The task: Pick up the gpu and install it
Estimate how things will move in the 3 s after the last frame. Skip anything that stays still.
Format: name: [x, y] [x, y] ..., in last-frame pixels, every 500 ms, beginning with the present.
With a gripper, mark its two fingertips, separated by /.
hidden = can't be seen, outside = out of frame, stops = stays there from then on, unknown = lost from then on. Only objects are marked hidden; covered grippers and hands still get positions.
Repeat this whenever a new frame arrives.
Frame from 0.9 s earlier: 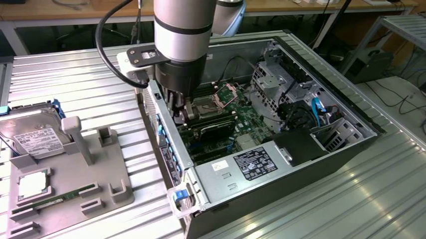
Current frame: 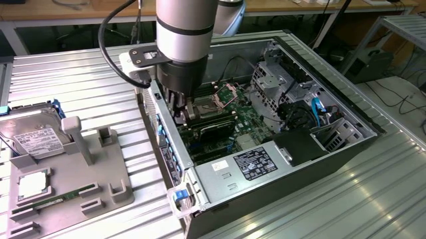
gripper: [177, 125]/[177, 125] [182, 124]/[183, 124] [184, 123]/[184, 124] [185, 123]/[185, 123] [188, 122]/[188, 122] [191, 122]/[192, 123] [195, 122]/[195, 122]

